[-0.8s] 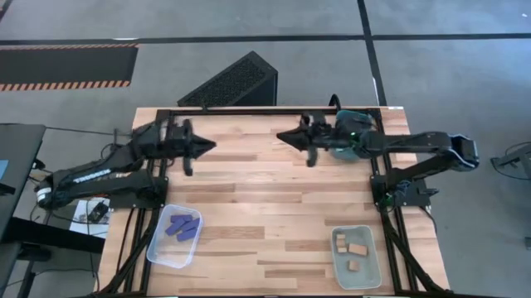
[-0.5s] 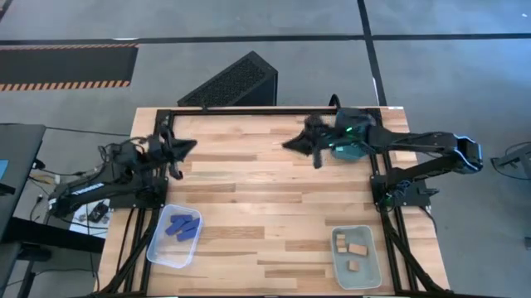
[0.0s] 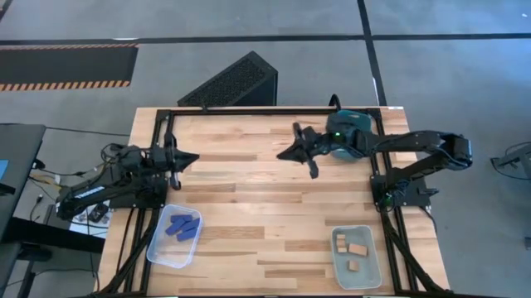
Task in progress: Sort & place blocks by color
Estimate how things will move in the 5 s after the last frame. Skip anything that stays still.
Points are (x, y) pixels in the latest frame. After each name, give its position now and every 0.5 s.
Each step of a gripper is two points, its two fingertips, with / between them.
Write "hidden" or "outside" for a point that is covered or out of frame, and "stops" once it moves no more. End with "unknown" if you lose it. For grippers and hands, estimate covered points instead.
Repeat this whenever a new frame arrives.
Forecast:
robot's left gripper: (200, 156)/(200, 157) (200, 157)/(200, 157) (203, 160)/(203, 160) (205, 164)/(205, 164) (208, 170)/(208, 170) stops
robot's right gripper: (276, 160)/(276, 160) (309, 167)/(309, 167) (337, 177)/(337, 177) (343, 181)/(343, 181) (336, 187)/(336, 187) (338, 193)/(338, 192) (335, 187)/(335, 186) stops

